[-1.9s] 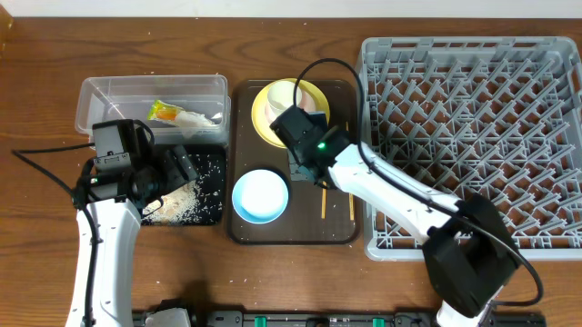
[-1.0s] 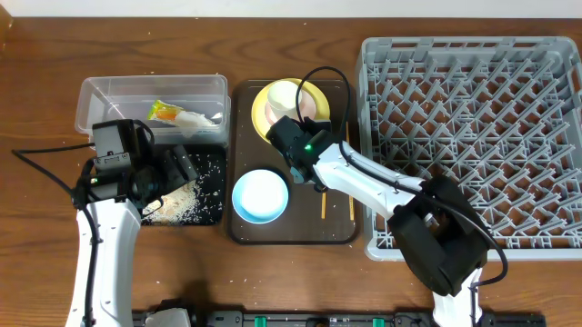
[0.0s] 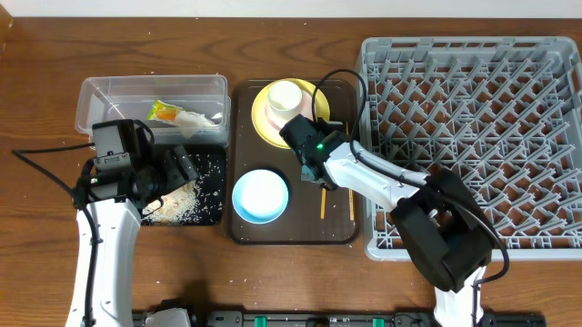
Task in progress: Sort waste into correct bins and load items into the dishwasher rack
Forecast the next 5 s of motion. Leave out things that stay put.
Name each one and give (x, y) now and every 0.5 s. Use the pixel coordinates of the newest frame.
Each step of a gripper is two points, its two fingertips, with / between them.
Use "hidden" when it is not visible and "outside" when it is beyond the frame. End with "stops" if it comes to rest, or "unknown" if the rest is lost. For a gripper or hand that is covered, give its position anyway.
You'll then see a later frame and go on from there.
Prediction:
wooden chopstick: (325, 169) (326, 170) (329, 170) (377, 149) (408, 136) (408, 136) (401, 136) (398, 136) (397, 136) (393, 128) (392, 130)
robot's right gripper: (324, 169)/(332, 170) (327, 173)/(327, 173) (331, 169)/(331, 169) (380, 138)/(380, 138) (416, 136)/(416, 136) (408, 141)/(408, 141) (402, 138)/(402, 138) (398, 138)/(398, 138) (396, 138)/(398, 138) (396, 137)/(402, 136) (394, 142)/(405, 142)

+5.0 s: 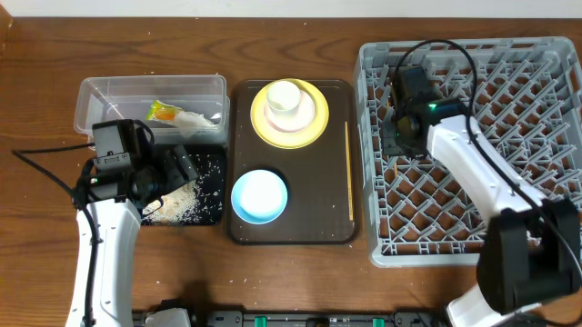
wooden chopstick: (349, 171) (349, 171) (349, 171) (346, 171) (343, 172) (339, 173) (337, 174) (351, 166) (394, 138) (398, 139) (402, 141)
robot's right gripper: (394, 142)/(405, 142) (360, 134)/(371, 133) (341, 152)/(354, 151) (339, 161)/(352, 160) (330, 166)/(341, 165) (331, 168)/(338, 168) (335, 170)/(335, 170) (344, 153)/(344, 153) (404, 135)/(404, 135) (414, 134)/(414, 134) (412, 137)/(413, 137)

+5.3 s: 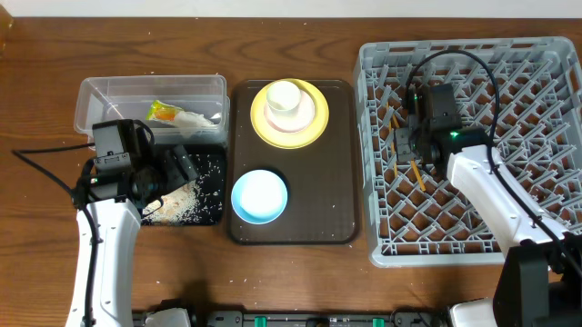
robot's right gripper: (408, 139)/(414, 138) (410, 137)/(416, 136) (404, 134)/(408, 134) (399, 139)/(405, 138) (400, 141)/(406, 140) (393, 120)/(401, 119) (368, 142)/(376, 140) (365, 165)/(375, 163) (369, 165)/(371, 165) (368, 160)/(369, 160) (368, 159)/(369, 159)

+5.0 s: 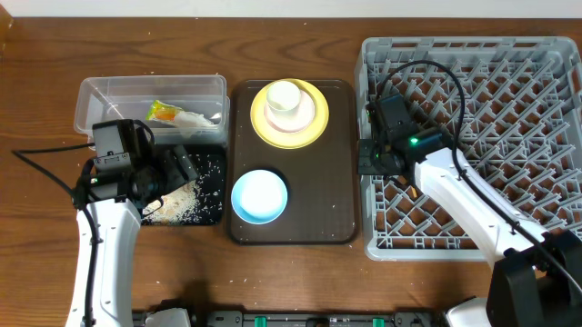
light blue bowl: (260, 196) (260, 196) (260, 196) (260, 196) (280, 193) (294, 187) (297, 185) stops
robot's right gripper: (368, 159)/(369, 159) (361, 140)/(371, 140) (296, 153)/(302, 150) (254, 188)/(256, 186) (292, 186)/(295, 184) (293, 173)/(302, 166) (269, 186)/(280, 177) (278, 204)/(287, 195) (284, 209)/(291, 202) (285, 211)/(291, 204) (287, 209)/(287, 208)

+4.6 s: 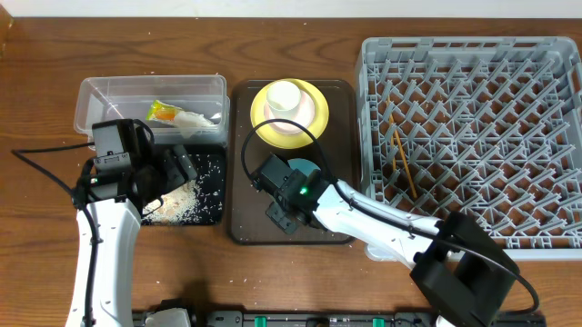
light blue bowl: (299, 185) (300, 183) (301, 180) (348, 121) (395, 62) (409, 59) (414, 70) stops
robot's right gripper: (284, 210)/(290, 204) (287, 208)/(287, 208) (275, 194)/(275, 194) (357, 69)/(357, 69) (405, 52)/(405, 52) (416, 68)/(416, 68) (451, 65)/(449, 69) (478, 57)/(478, 58) (432, 68)/(432, 68) (418, 90)/(418, 90) (422, 90)/(422, 90)

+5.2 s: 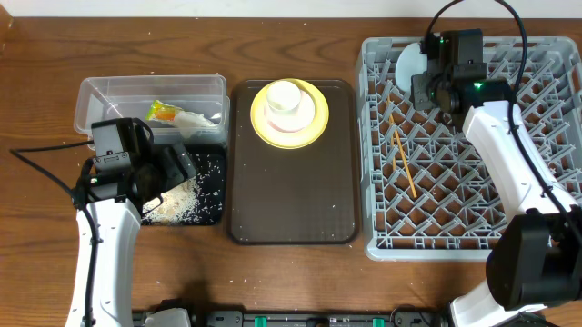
light blue bowl: (417, 69) (427, 68) (416, 81) stops
yellow plate: (290, 114) (290, 114) (290, 114) (290, 114) (290, 114) (290, 114) (290, 114) (291, 122) (292, 142) stops
small pink dish: (290, 111) (290, 111) (290, 111) (290, 111) (290, 111) (290, 111) (290, 111) (291, 119) (292, 139) stops
white cup: (284, 97) (284, 97) (284, 97) (284, 97) (284, 97) (284, 97) (284, 97) (285, 104) (286, 125) hidden hidden
robot's right gripper: (427, 84)/(427, 84) (428, 78)/(431, 77) (411, 78)/(415, 78) (330, 94)/(344, 86) (273, 126)/(289, 110) (266, 158)/(280, 142) (271, 162)/(286, 145) (273, 172)/(287, 155) (277, 186)/(288, 174) (274, 145)/(278, 140) (271, 142)/(276, 136)

